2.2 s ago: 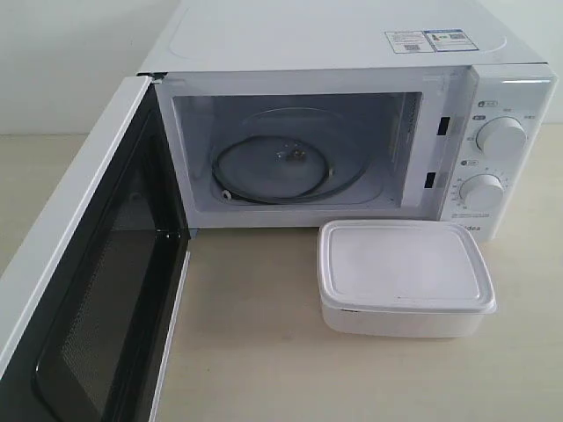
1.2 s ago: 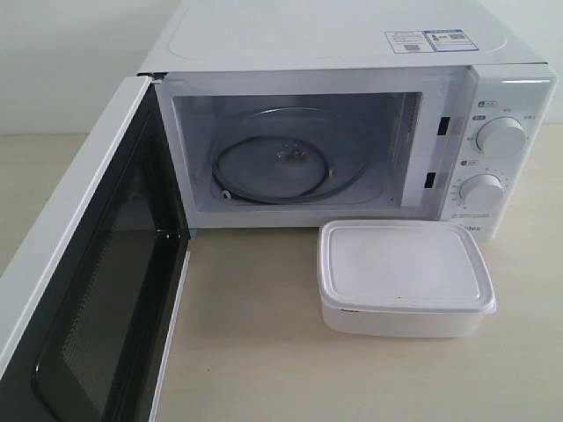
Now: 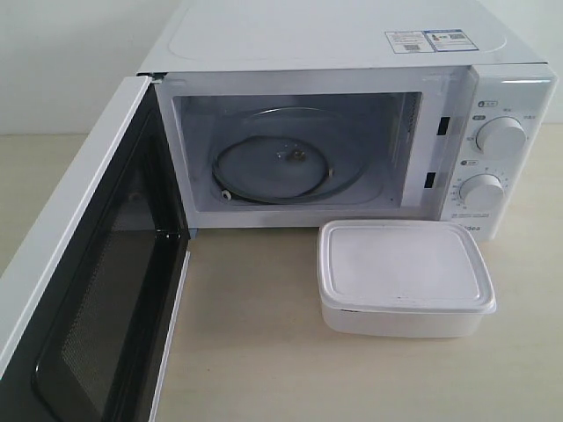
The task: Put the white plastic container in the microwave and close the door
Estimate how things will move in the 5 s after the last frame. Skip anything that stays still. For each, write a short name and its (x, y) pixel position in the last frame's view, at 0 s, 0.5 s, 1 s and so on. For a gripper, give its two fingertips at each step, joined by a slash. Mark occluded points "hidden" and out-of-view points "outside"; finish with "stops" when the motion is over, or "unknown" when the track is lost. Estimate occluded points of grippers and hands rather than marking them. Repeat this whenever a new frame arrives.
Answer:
robot's right gripper: outside (540, 362)/(540, 362) outside outside (525, 254)/(525, 253) (409, 334)/(412, 296) (396, 346)/(411, 289) (402, 345)/(419, 284) (411, 341)/(428, 282) (411, 344)/(427, 284) (401, 360)/(408, 296)

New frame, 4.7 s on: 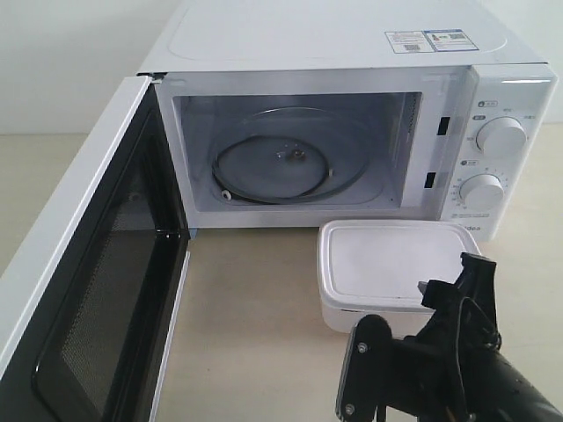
white plastic container: (406, 278) (406, 278) (406, 278) (406, 278) (405, 276) (405, 274) (405, 272) (379, 242) (340, 230) (299, 205) (290, 186)
robot's right gripper: (410, 346)/(425, 286) (395, 356)/(403, 293) (387, 349)/(396, 287) (384, 343)/(386, 283) (379, 327)/(383, 269) (383, 304)/(383, 294) (381, 298)/(382, 289) (361, 274)/(362, 264) (332, 281)/(332, 271) (289, 251)/(289, 242) (278, 225)/(278, 216)

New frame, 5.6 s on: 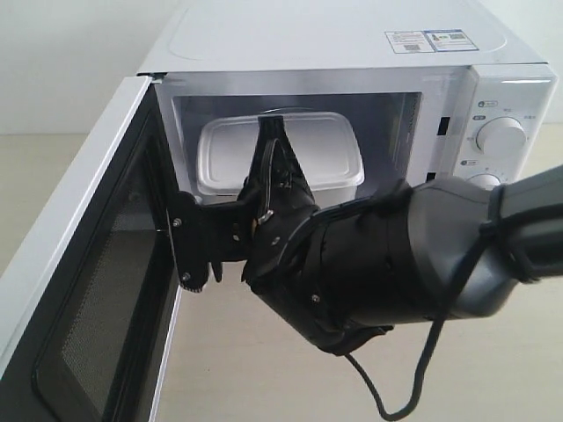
white plastic container: (280, 164) (299, 159) (280, 156) stops
robot's right gripper: (265, 190)/(264, 181) (284, 183)/(284, 175) (267, 175)/(266, 167) (271, 173)/(270, 166) (271, 184)/(271, 144) (291, 206)/(296, 154) (312, 250)/(355, 208) (317, 284)/(374, 253) (323, 307)/(377, 271) (320, 310)/(376, 277) (339, 296)/(351, 290)

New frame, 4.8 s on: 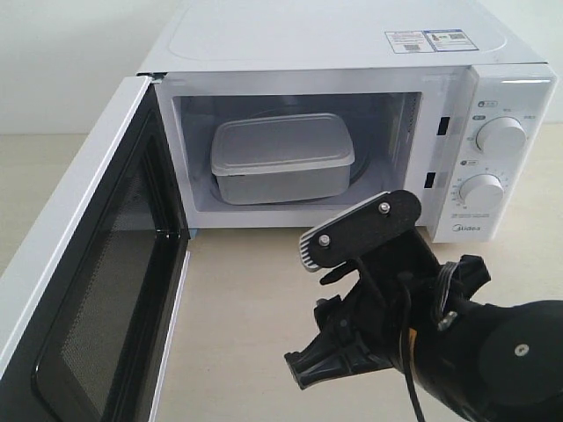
robot's right gripper: (321, 306)/(372, 278) (340, 294)/(340, 294) (317, 295)/(317, 295) (284, 285)/(284, 285) (278, 261)/(279, 260) (293, 222)/(294, 222) (299, 220)/(300, 220) (281, 194)/(282, 194) (264, 191)/(265, 191) (270, 181)/(270, 181) (279, 171)/(280, 171)

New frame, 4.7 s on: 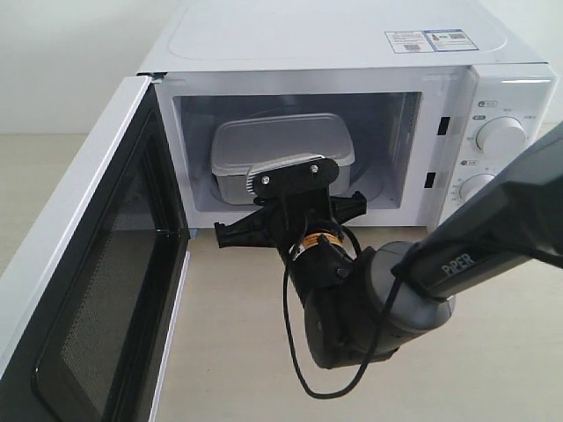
white plastic container: (282, 158) (282, 151) (277, 146) stops
robot's right gripper: (273, 181)/(274, 181) (291, 166)/(292, 166) (280, 156)/(280, 156) (263, 173)/(263, 173) (263, 190)/(263, 190) (265, 205)/(266, 205) (213, 268)/(214, 268) (214, 267)/(214, 267) (214, 267)/(214, 267) (224, 220)/(224, 220) (380, 130)/(381, 130)

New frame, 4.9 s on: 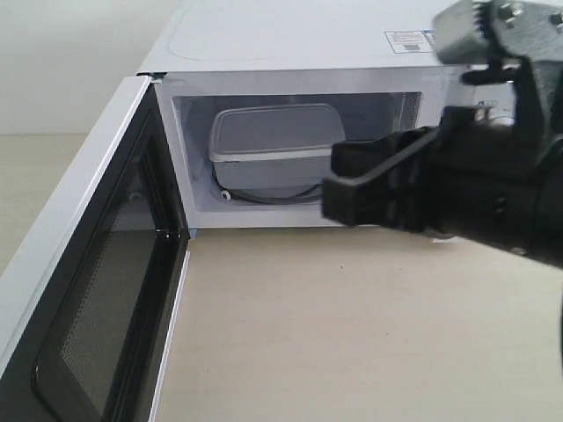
robot's right gripper: (338, 151)/(339, 151) outside outside outside outside outside outside stops

